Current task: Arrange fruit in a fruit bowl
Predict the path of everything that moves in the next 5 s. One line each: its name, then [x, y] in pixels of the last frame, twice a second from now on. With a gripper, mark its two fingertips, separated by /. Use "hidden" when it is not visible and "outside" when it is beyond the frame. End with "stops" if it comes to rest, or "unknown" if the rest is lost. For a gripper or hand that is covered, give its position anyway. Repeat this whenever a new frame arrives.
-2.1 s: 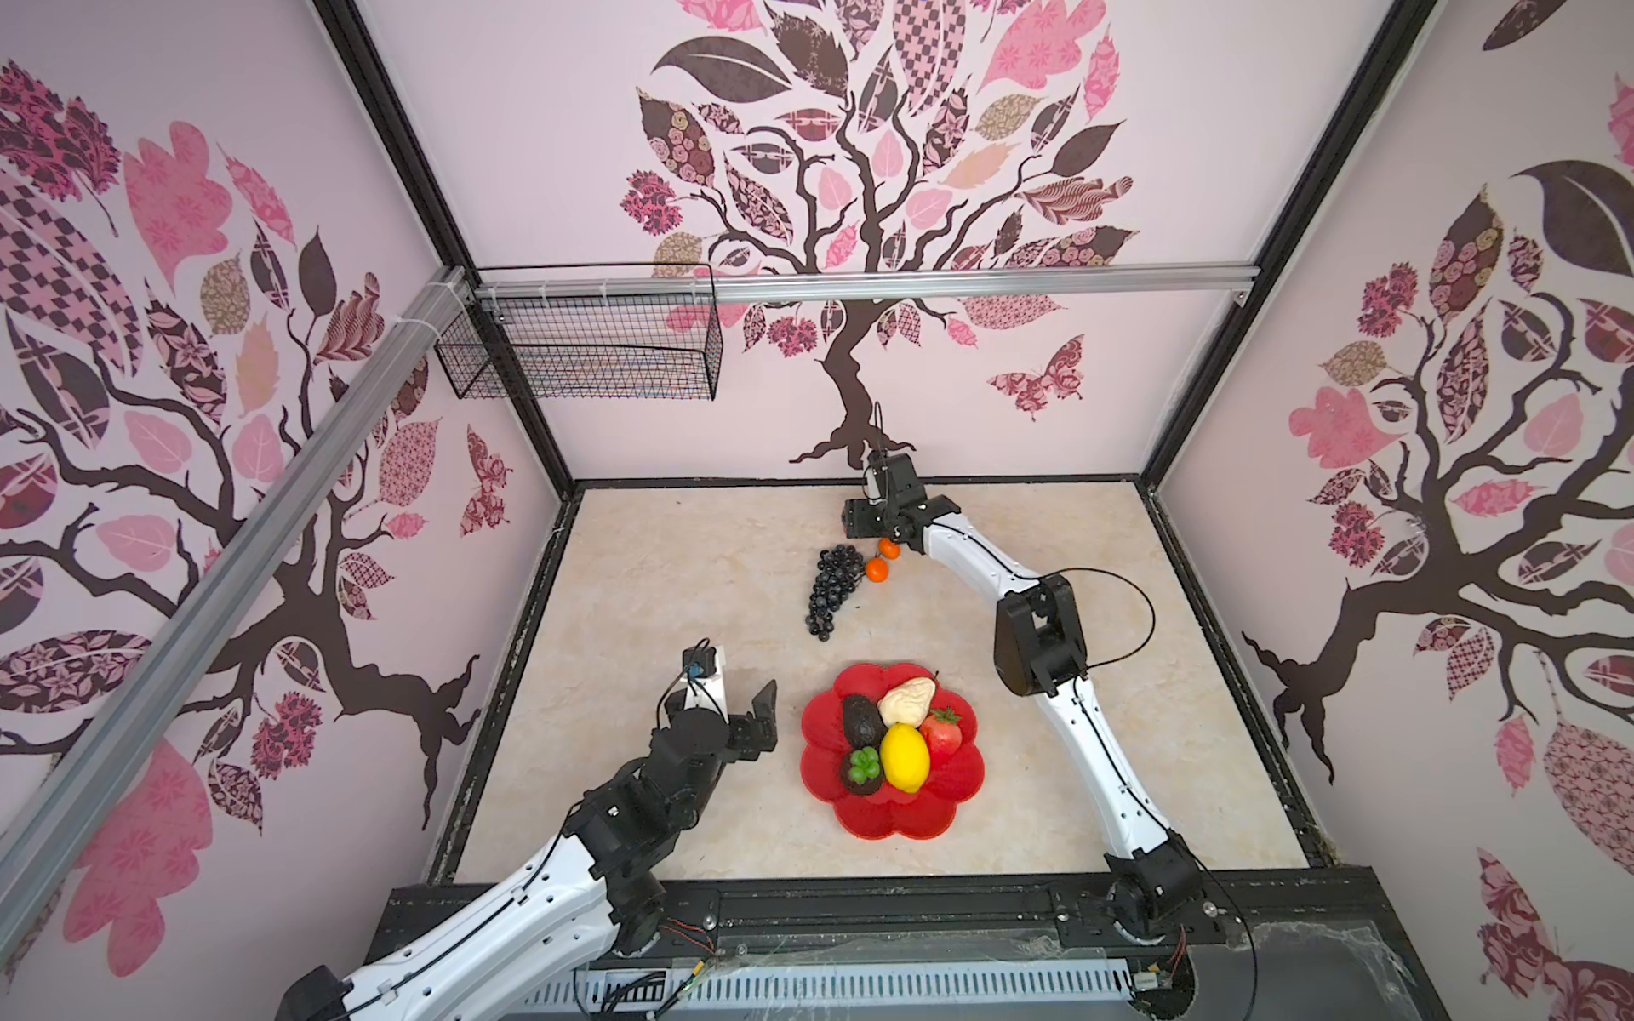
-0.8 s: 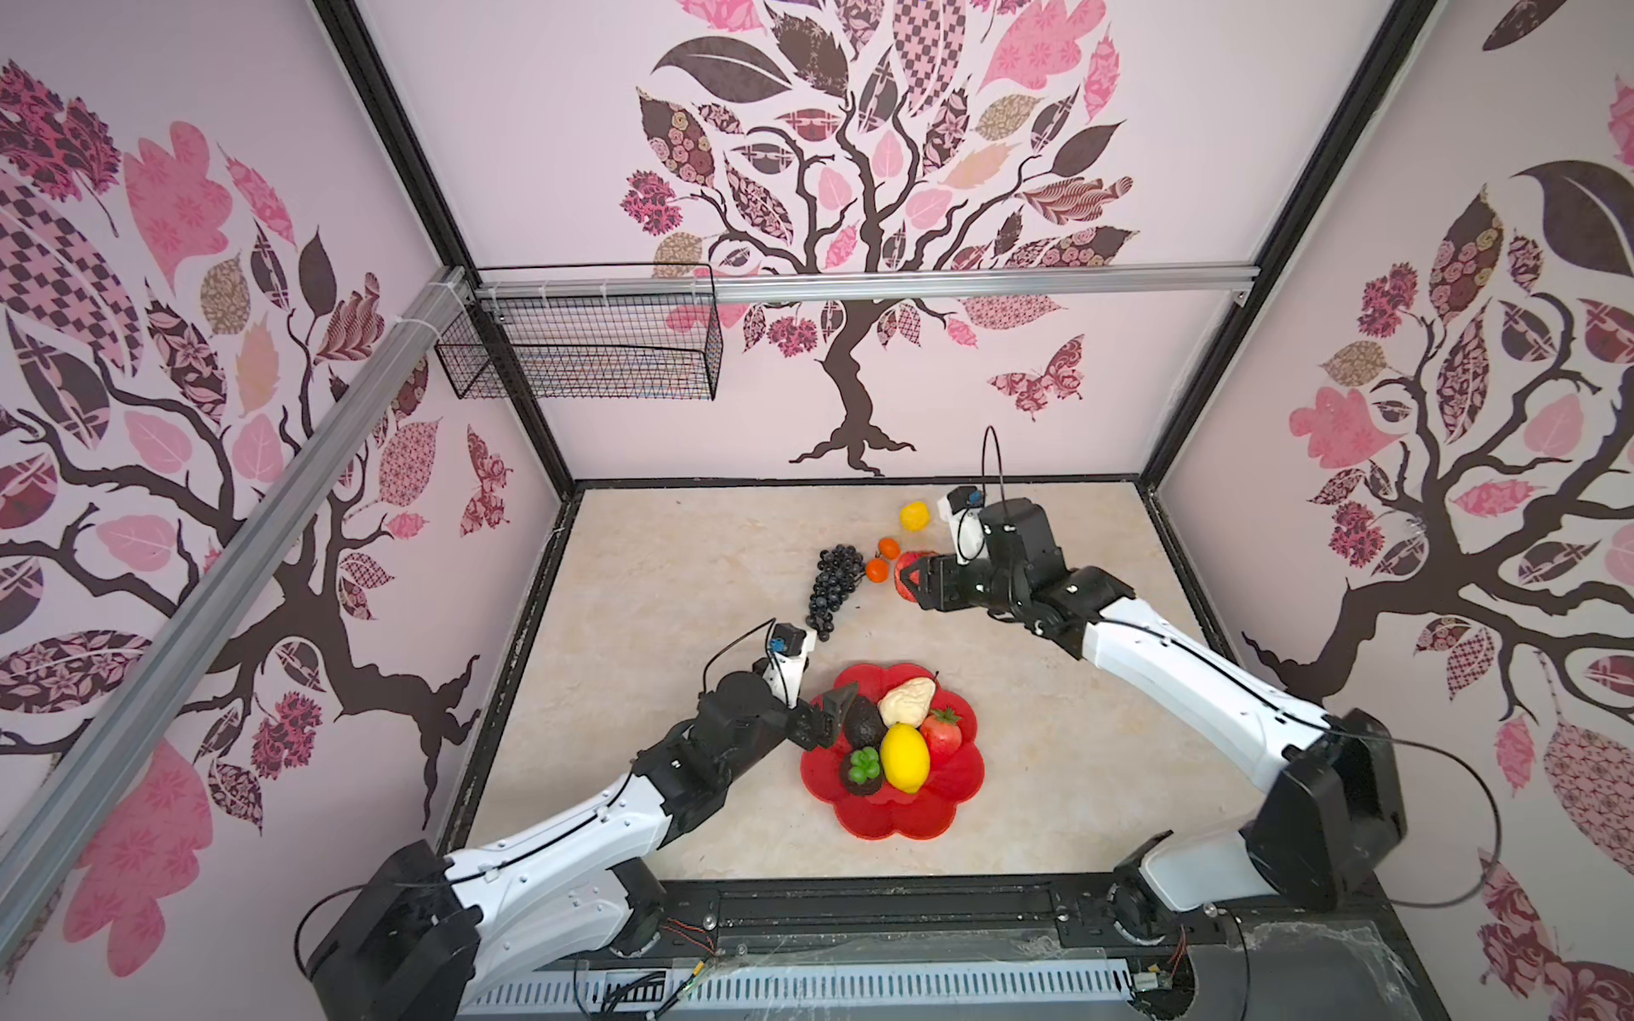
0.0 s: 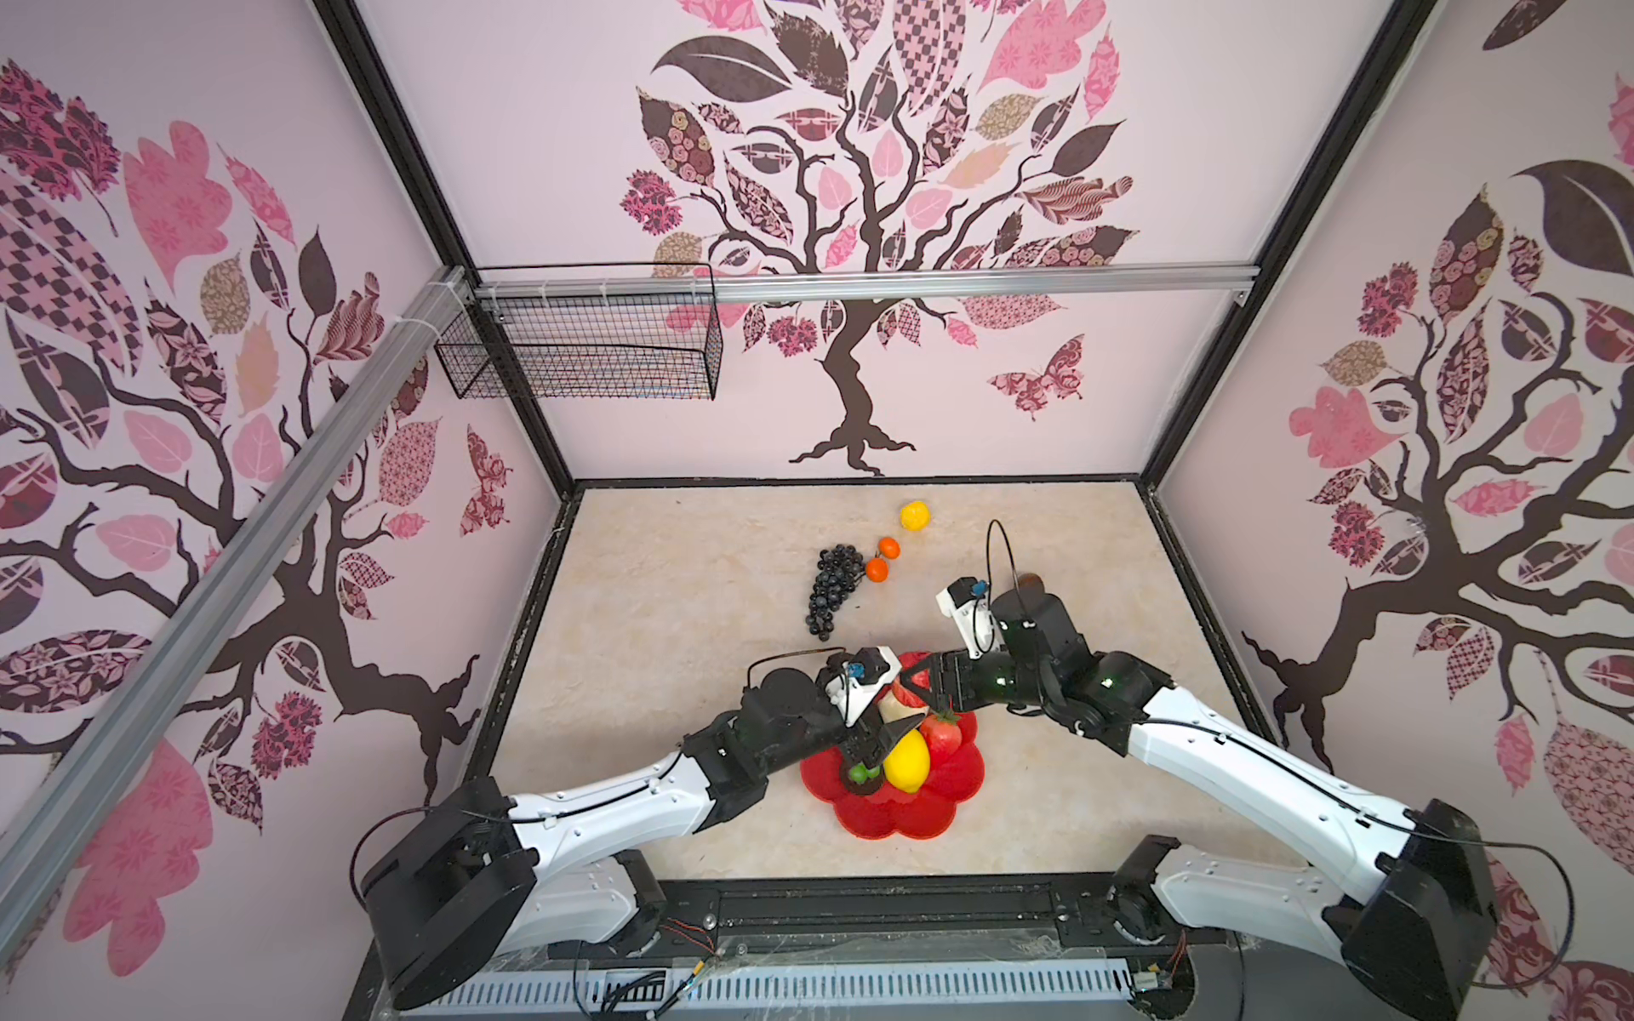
red apple: [911, 687] [901, 694] [895, 684] [868, 663] [847, 661] [859, 672] [861, 675] [864, 677] [865, 679] stops
robot's left gripper: [887, 665]/[921, 715] [889, 668]/[922, 717] [892, 671]/[918, 707] [840, 640]/[870, 658] [849, 666]/[865, 672] [861, 675]/[871, 681] [863, 679]/[873, 685] [864, 681]/[873, 686] [867, 683]/[877, 689] [874, 695]/[884, 699] [874, 697]/[885, 702]
robot's right gripper: [901, 679]/[933, 672] [888, 691]/[917, 681] [880, 689]/[916, 677] [919, 647]/[958, 636] [899, 686]/[918, 671] [894, 687]/[905, 673] [892, 695]/[899, 681] [891, 695]/[896, 682] [890, 698]/[898, 682] [895, 708]/[899, 699] [899, 702]/[900, 699]

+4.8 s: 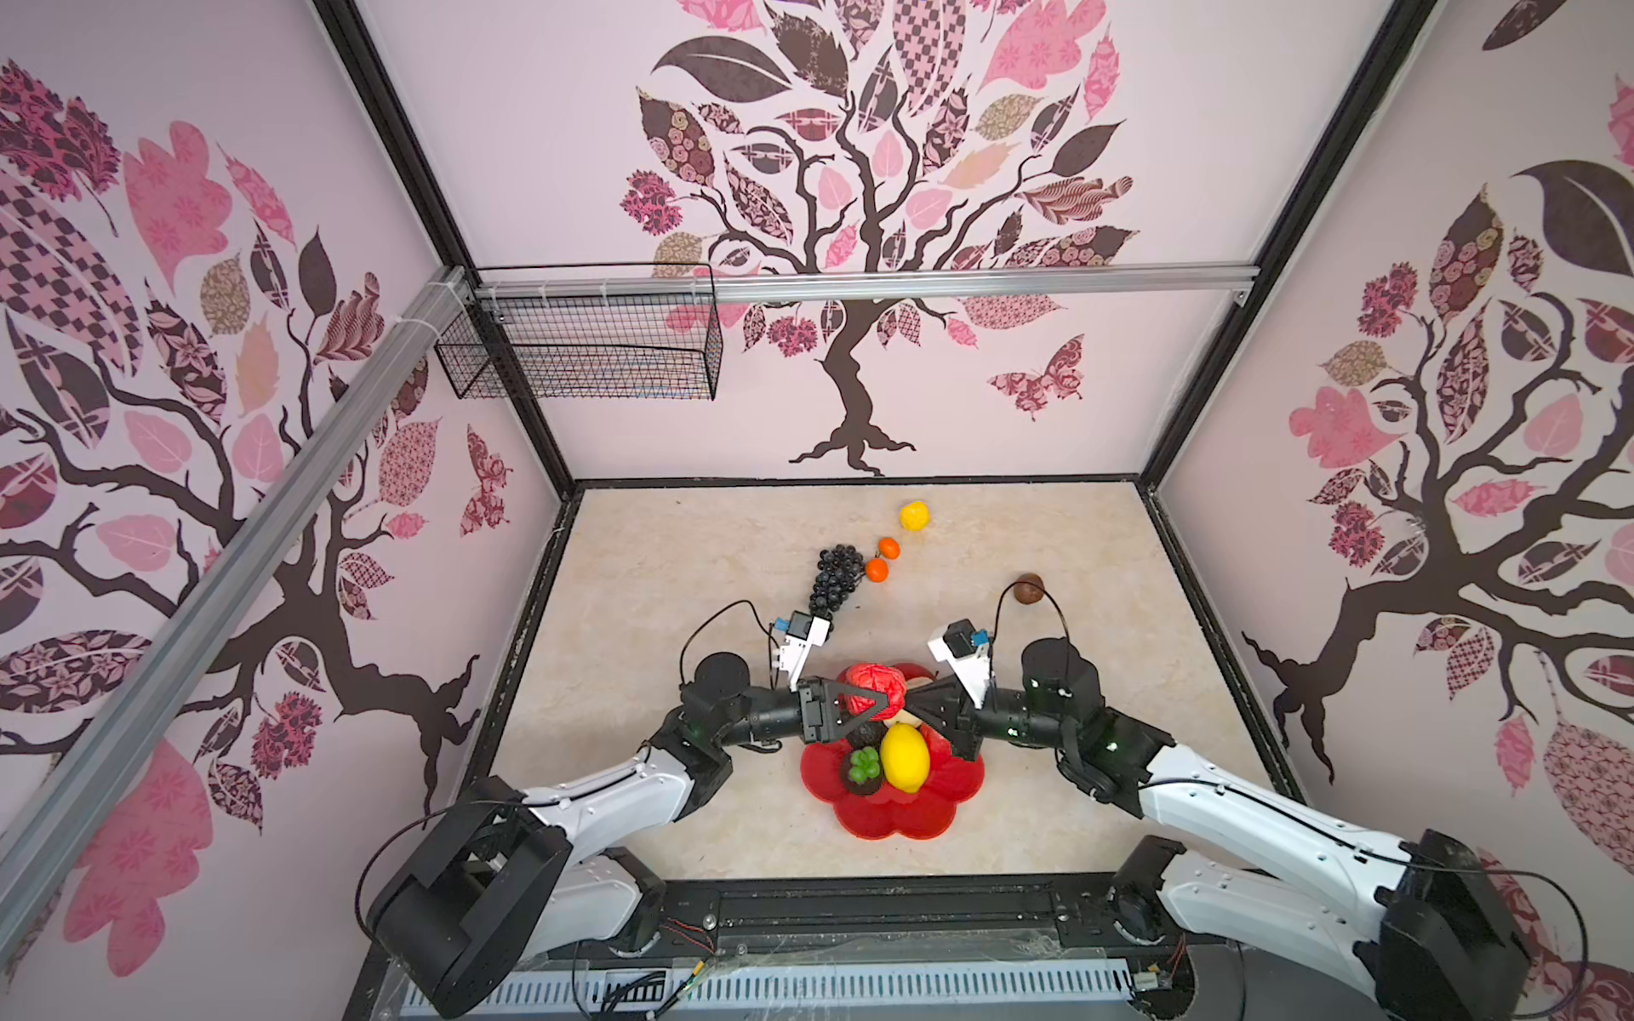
red apple: [873, 689] [873, 687] [873, 692] [904, 730] [932, 774] [932, 794] [932, 795] [928, 799] stops
robot's left gripper: [875, 698]/[886, 702] [868, 699]/[886, 705] [813, 682]/[850, 688] [737, 676]/[790, 677] [716, 683]/[774, 683] stops
robot's right gripper: [899, 702]/[901, 699] [900, 699]/[901, 697] [902, 698]/[903, 696] [924, 735]/[926, 733] [954, 779]/[956, 777] [958, 796]/[960, 794] [955, 798]/[958, 796] [947, 800]/[957, 792] [935, 802]/[948, 791] [932, 804]/[952, 787] [925, 724]/[963, 700]

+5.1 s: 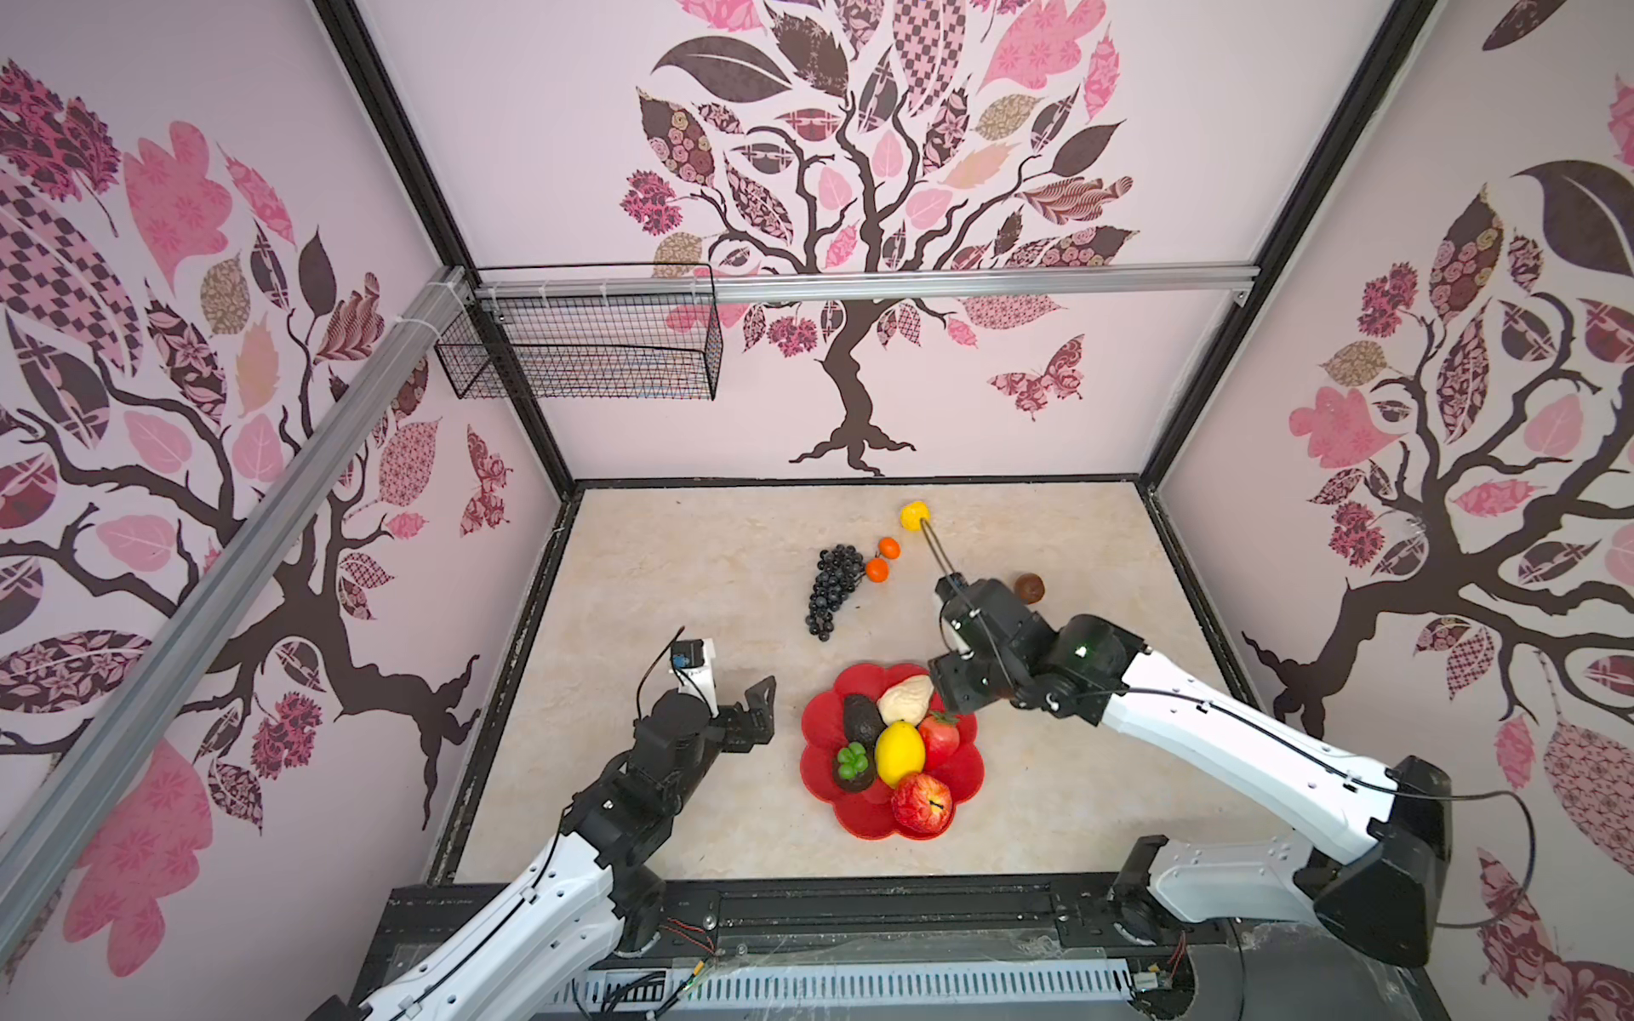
small yellow pear: [914, 516] [914, 516] [914, 516] hidden hidden hidden hidden [919, 592] [891, 669] [868, 679] [860, 676]
robot's left gripper: [715, 681]/[773, 681] [710, 676]/[768, 677] [711, 679]/[769, 680] [712, 679]/[770, 680] [712, 678]/[770, 679] [712, 679]/[771, 680] [717, 680]/[776, 682] [751, 688]/[802, 687] [796, 670]/[838, 662] [826, 677]/[856, 654] [846, 681]/[869, 660]
robot's right gripper: [932, 681]/[975, 662] [933, 545]/[980, 549] [901, 499]/[946, 505] [895, 509]/[938, 514] [899, 504]/[932, 505] [900, 507]/[928, 508] [911, 520]/[940, 521] [906, 585]/[933, 585] [883, 667]/[904, 658] [860, 680]/[877, 666] [852, 679]/[869, 664]

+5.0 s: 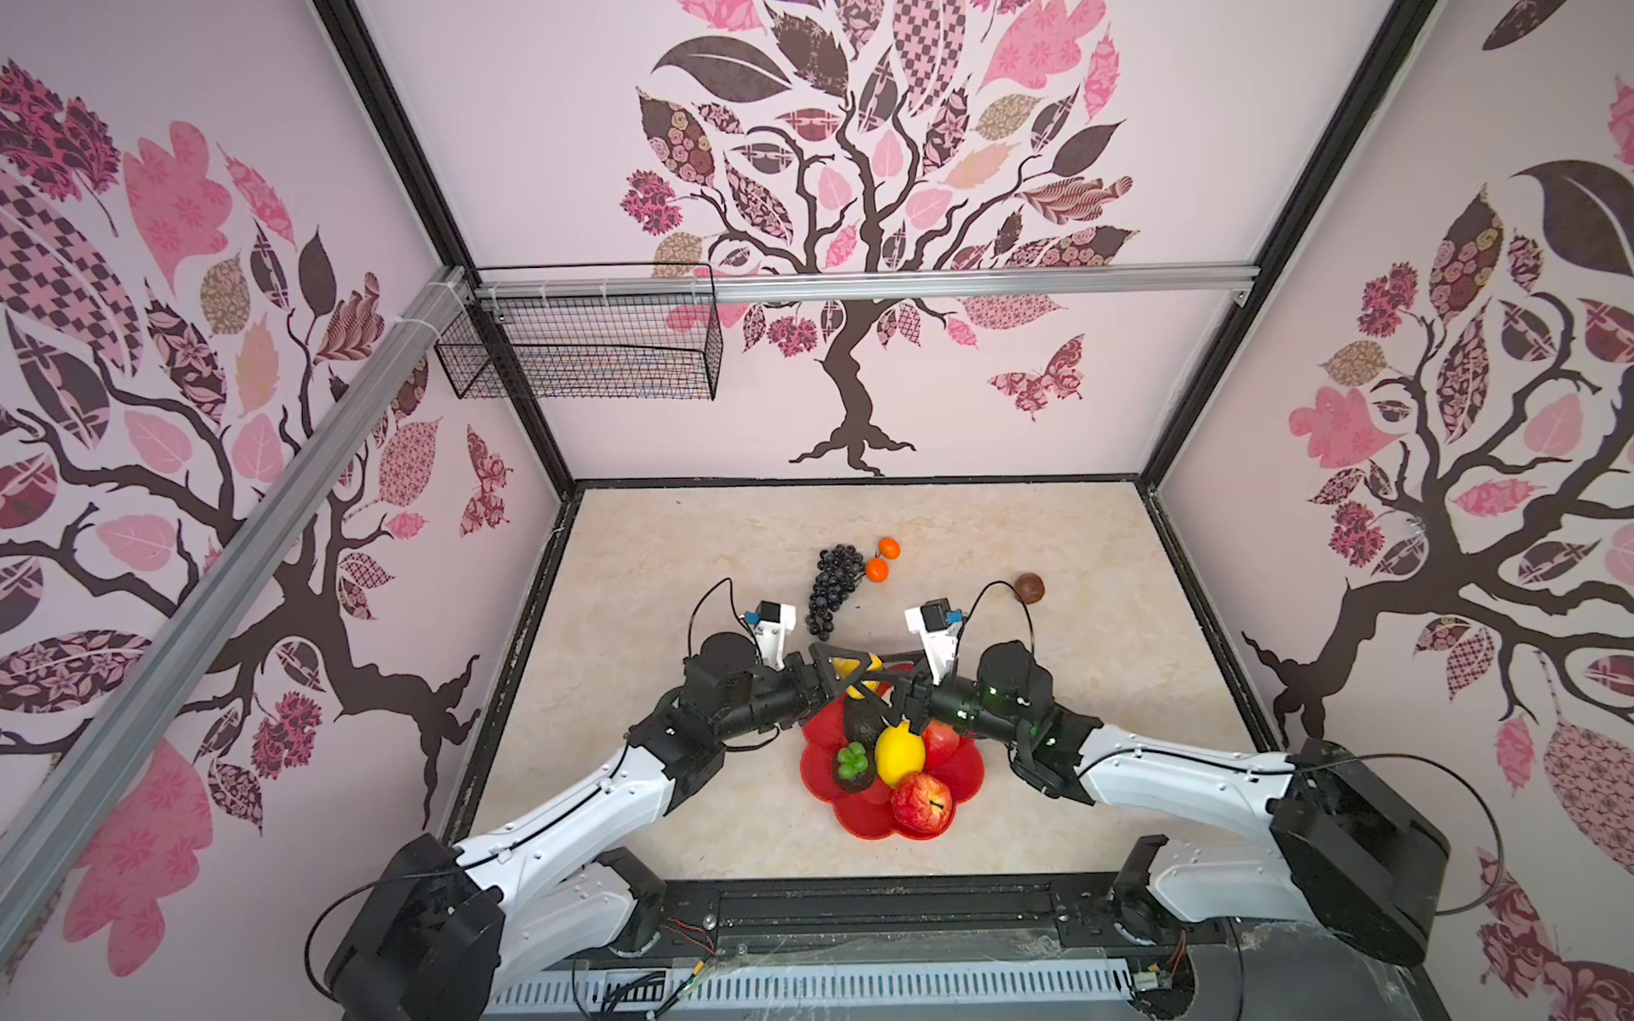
small yellow pear: [860, 676] [860, 674] [860, 674] [860, 676] [860, 678] [858, 683] [842, 700] [836, 709] [834, 714] stops
robot's left gripper: [846, 681]/[869, 660] [850, 676]/[866, 661] [850, 676]/[870, 661] [854, 680]/[874, 666] [855, 680]/[873, 668] [858, 683]/[877, 676] [821, 689]/[846, 691] [819, 696]/[846, 701] [817, 702]/[847, 707] stops
robot's right gripper: [852, 679]/[869, 664] [848, 681]/[866, 664] [848, 683]/[867, 665] [848, 687]/[866, 669] [847, 692]/[868, 669] [843, 703]/[873, 671] [884, 714]/[923, 677] [900, 716]/[945, 684] [909, 709]/[957, 679] stops

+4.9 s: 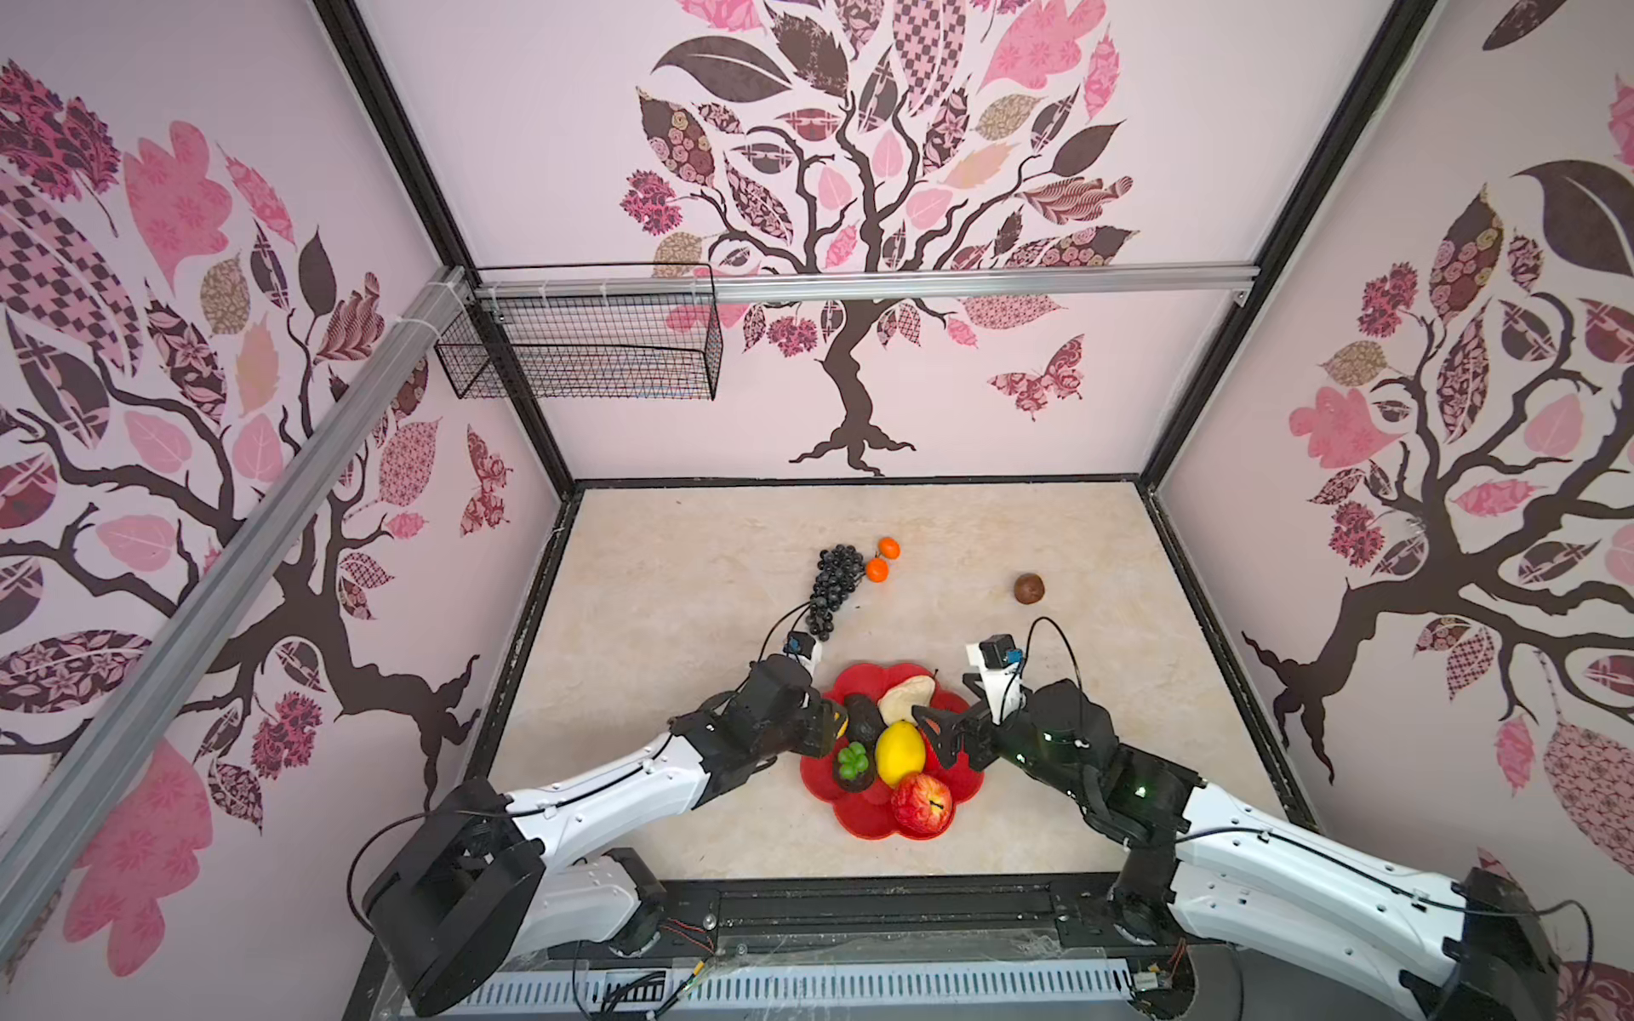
brown fig: [1029, 587] [1029, 587] [1029, 587] [1029, 587] [1029, 587] [1029, 587] [1029, 587] [1029, 587] [1029, 587] [1025, 589] [983, 604]
robot's left gripper: [815, 709]/[844, 715] [811, 711]/[852, 720] [799, 699]/[845, 709] [783, 694]/[823, 700] [799, 719]/[832, 726] [775, 690]/[812, 696] [732, 691]/[781, 699] [729, 687]/[781, 695] [729, 687]/[781, 695] [730, 687]/[783, 695] [743, 695]/[795, 702]
robot's right gripper: [913, 710]/[963, 679] [915, 709]/[965, 678] [926, 684]/[981, 659] [969, 624]/[1023, 628] [962, 637]/[1012, 641] [976, 628]/[1032, 634] [1021, 578]/[1071, 601] [1016, 568]/[1059, 587] [1011, 582]/[1046, 598] [1012, 584]/[1039, 596] [981, 584]/[1007, 594]

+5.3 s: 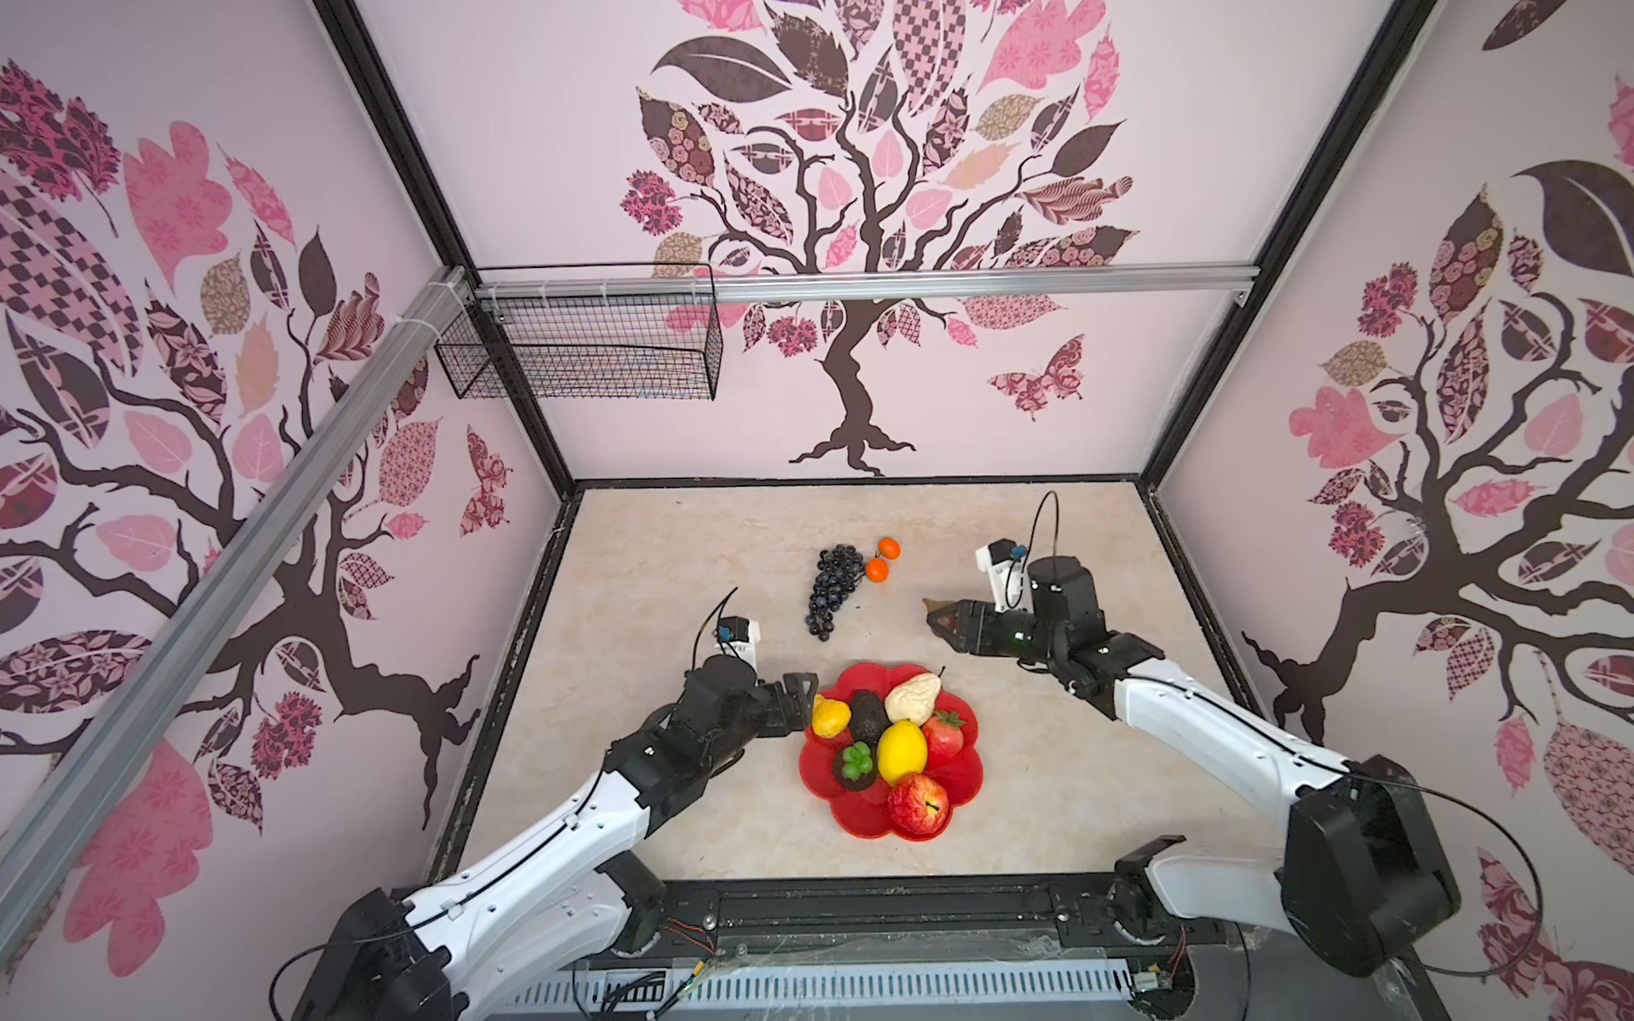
brown fig: [942, 618] [873, 679] [860, 679] [853, 679] [850, 680] [850, 682] hidden hidden hidden hidden hidden
robot's left gripper: [767, 684]/[816, 680] [824, 681]/[863, 667] [842, 683]/[875, 666] [847, 685]/[875, 671] [853, 682]/[872, 672] [826, 690]/[850, 686] [842, 685]/[870, 691] [862, 667]/[890, 676] [857, 665]/[888, 676] [855, 664]/[893, 677] [822, 593]/[865, 595]
robot's right gripper: [928, 618]/[951, 620] [858, 685]/[877, 673] [850, 698]/[866, 682] [837, 698]/[853, 680] [835, 700]/[856, 678] [858, 708]/[896, 668] [913, 718]/[961, 687] [920, 718]/[967, 689] stops

